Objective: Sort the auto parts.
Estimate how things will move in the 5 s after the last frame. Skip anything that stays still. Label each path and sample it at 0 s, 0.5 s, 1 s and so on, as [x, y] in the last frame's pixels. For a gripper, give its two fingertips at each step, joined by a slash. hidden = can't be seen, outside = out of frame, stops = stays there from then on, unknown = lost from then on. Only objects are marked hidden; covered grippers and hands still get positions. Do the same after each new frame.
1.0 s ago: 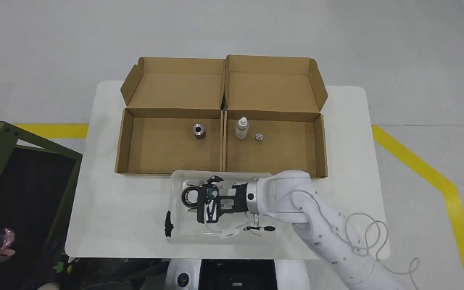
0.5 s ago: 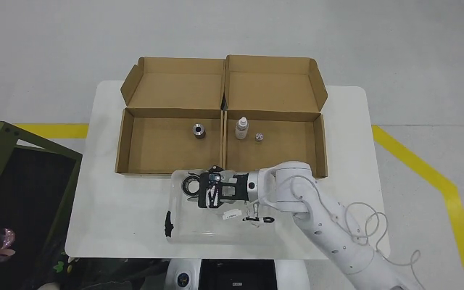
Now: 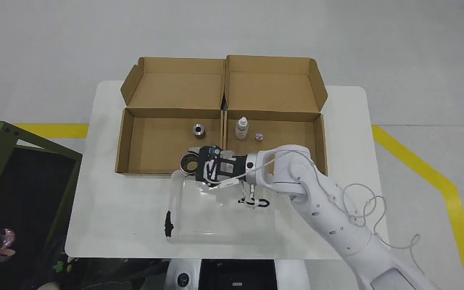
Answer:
black cylindrical bushing: [191, 164] [194, 144] [195, 142] [199, 146] [201, 147] stops
robot's right gripper: [186, 176]/[190, 153] [188, 154]/[193, 134] [190, 152]/[195, 133] [193, 157]/[198, 139] [195, 156]/[200, 140] [197, 158]/[203, 137] [191, 163]/[201, 128] [189, 164]/[201, 122] [210, 175]/[228, 124] [246, 175]/[271, 128] [281, 174]/[313, 135]

